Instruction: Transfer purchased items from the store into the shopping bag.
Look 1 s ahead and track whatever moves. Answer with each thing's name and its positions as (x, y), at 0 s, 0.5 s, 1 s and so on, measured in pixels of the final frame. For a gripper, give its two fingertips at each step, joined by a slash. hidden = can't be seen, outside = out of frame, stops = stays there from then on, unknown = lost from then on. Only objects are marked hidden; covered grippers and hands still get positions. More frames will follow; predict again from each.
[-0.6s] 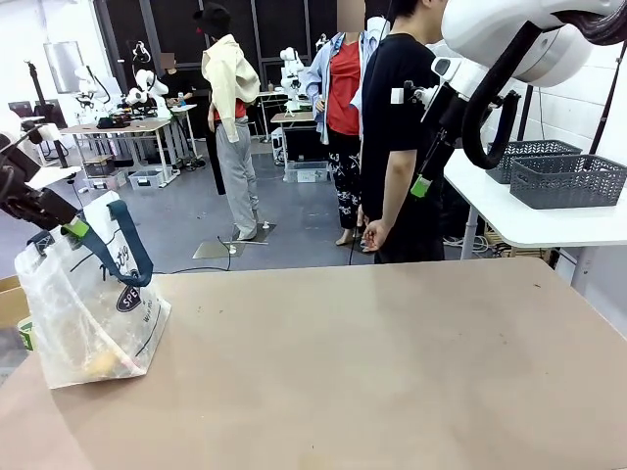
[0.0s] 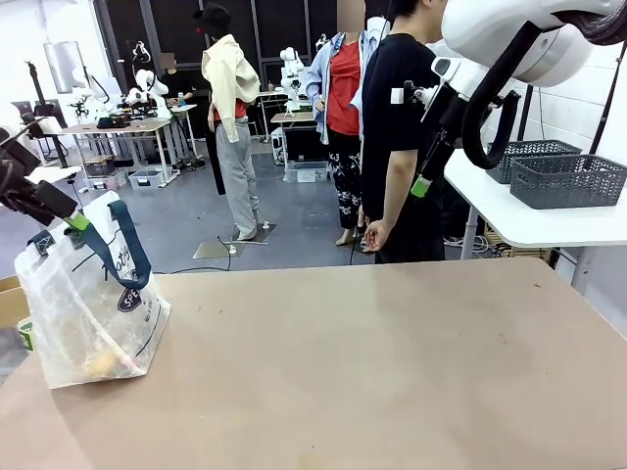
robot's left gripper: (84, 228)/(53, 223) (81, 212)/(58, 208) (58, 176)/(68, 179)

